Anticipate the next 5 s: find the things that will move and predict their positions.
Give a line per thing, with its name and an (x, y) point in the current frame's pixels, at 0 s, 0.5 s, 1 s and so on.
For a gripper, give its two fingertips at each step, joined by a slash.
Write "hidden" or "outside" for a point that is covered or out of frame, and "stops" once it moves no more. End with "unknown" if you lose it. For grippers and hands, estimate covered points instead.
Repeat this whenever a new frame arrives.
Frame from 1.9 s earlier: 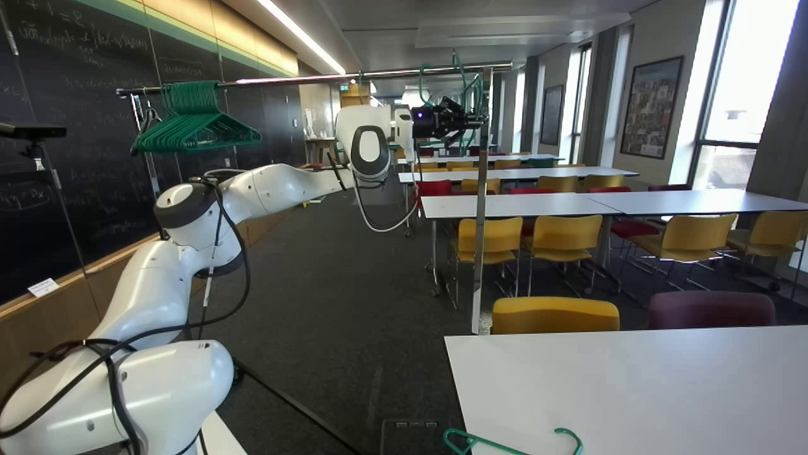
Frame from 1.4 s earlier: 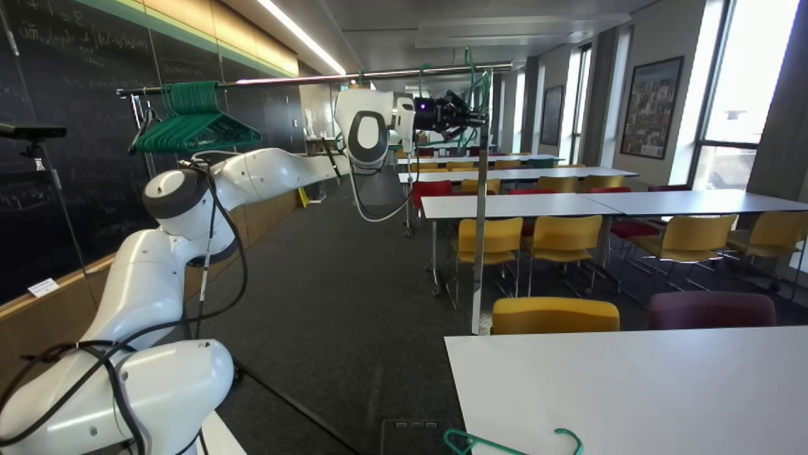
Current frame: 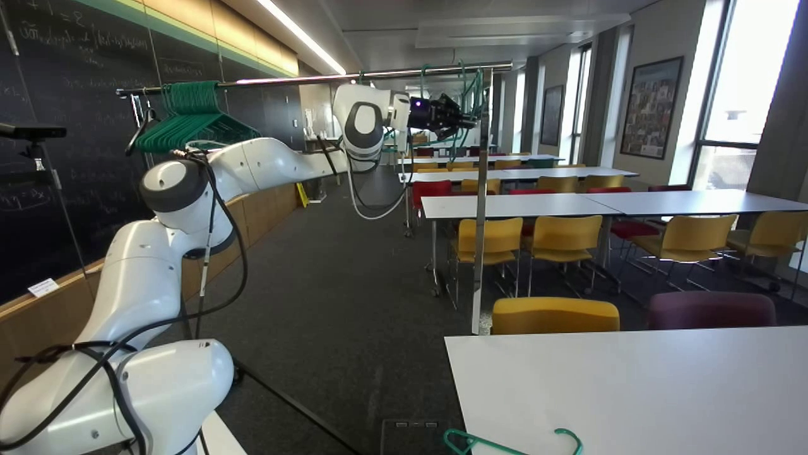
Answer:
gripper: (475, 121)/(475, 118) (472, 128)/(471, 111) (454, 150)/(454, 118) (435, 199)/(442, 170) (424, 266)/(440, 240) (416, 309)/(444, 291) (408, 305)/(440, 295) (407, 306)/(439, 296) (424, 333)/(460, 323) (443, 368)/(484, 361) (442, 366)/(482, 359)

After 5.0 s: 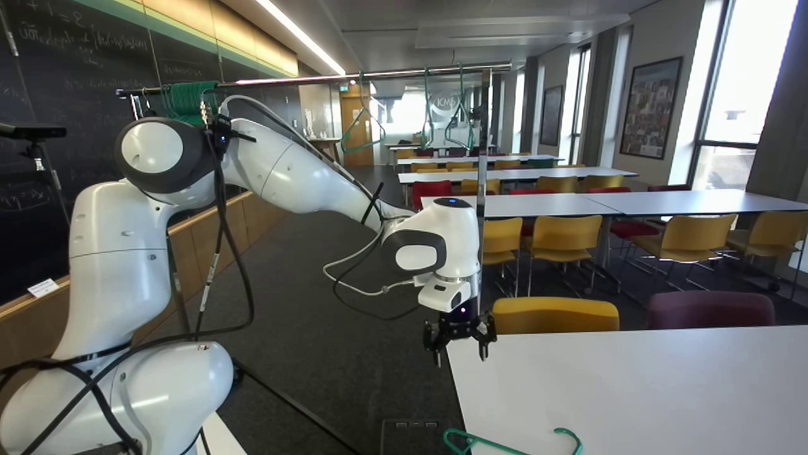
gripper: (442, 366)/(482, 359) (440, 369)/(480, 361) (456, 396)/(495, 381) (474, 422)/(510, 403) (500, 439)/(531, 416) (500, 437)/(531, 414) (500, 446)/(530, 424) outside/(527, 433) outside outside outside

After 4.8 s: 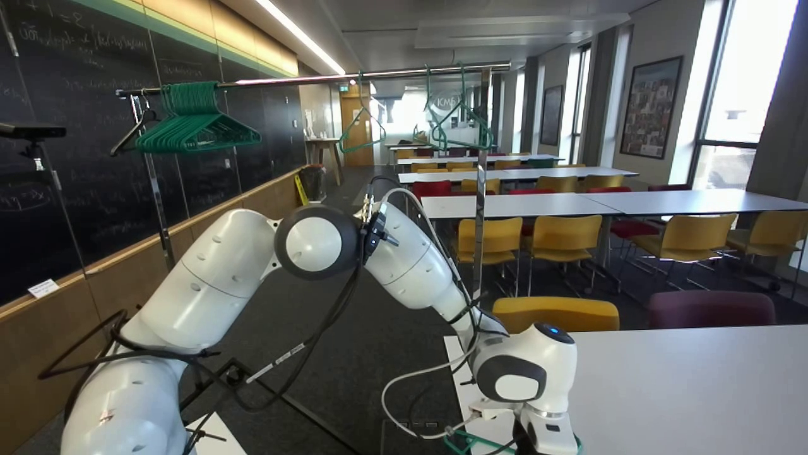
green plastic hanger: (533, 452) (533, 452) (533, 452) (533, 452) (533, 452) (533, 452) (547, 452) stops

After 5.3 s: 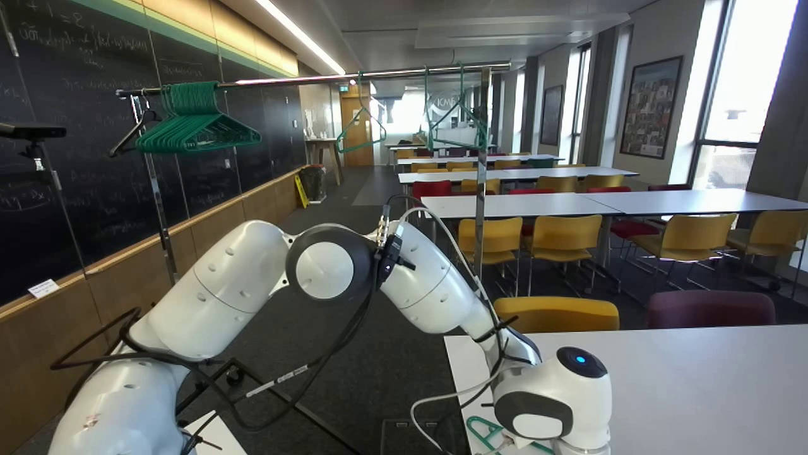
green plastic hanger: (550, 452) (563, 452) (572, 450) (578, 430) (543, 364) (567, 300) (601, 238) (629, 185) (620, 160) (594, 169) (584, 173)
gripper: outside outside outside outside (546, 393)/(548, 389) (543, 327)/(544, 323) (604, 271)/(605, 265) (662, 220)/(662, 214) (633, 192)/(633, 186) (605, 197)/(605, 192) (603, 204)/(603, 199)

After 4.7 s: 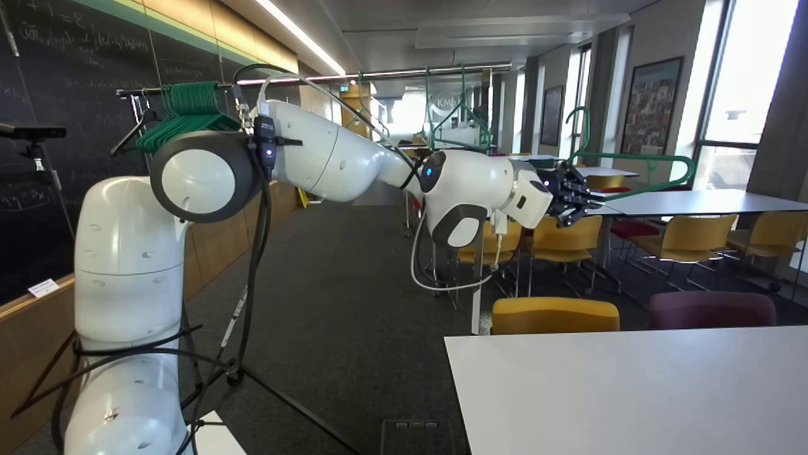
green plastic hanger: (586, 172) (583, 173) (579, 174) (569, 152) (555, 115) (540, 78) (528, 73) (517, 85) (505, 97) (492, 93) (473, 86)
gripper: (602, 201)/(602, 197) (603, 204)/(603, 199) (601, 207)/(601, 203) (589, 169)/(588, 164) (573, 104)/(571, 100) (565, 66)/(562, 62) (546, 74)/(543, 72) (535, 96)/(532, 93) (526, 112)/(524, 109) (514, 105)/(512, 102) (493, 102)/(492, 99)

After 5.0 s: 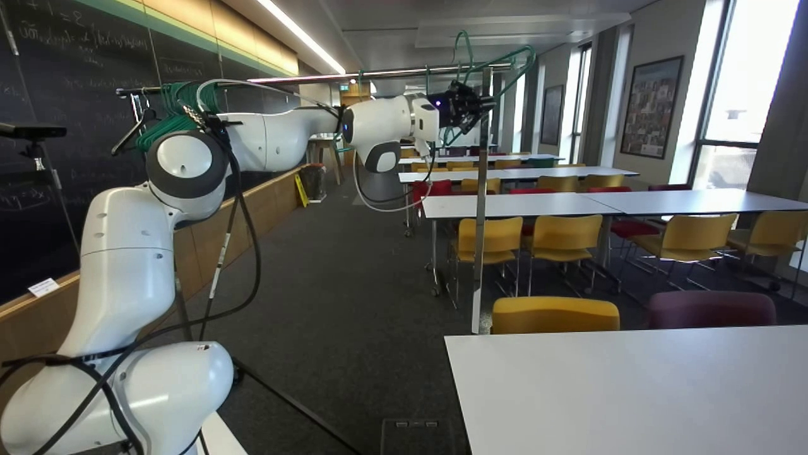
green plastic hanger: (448, 119) (427, 118) stops
green plastic hanger: (473, 86) (445, 88) (440, 91) (460, 95) (474, 99) (475, 102) (474, 99) (467, 91) (460, 83) (462, 82) (471, 85)
gripper: (493, 102)/(492, 99) (463, 99)/(462, 96) (458, 100)/(456, 97) (484, 112)/(482, 108) (492, 115)/(491, 111) (491, 114)/(490, 110) (497, 115)/(495, 112) (487, 103)/(486, 99) (473, 94)/(472, 91) (487, 102)/(486, 99) (494, 96)/(493, 93)

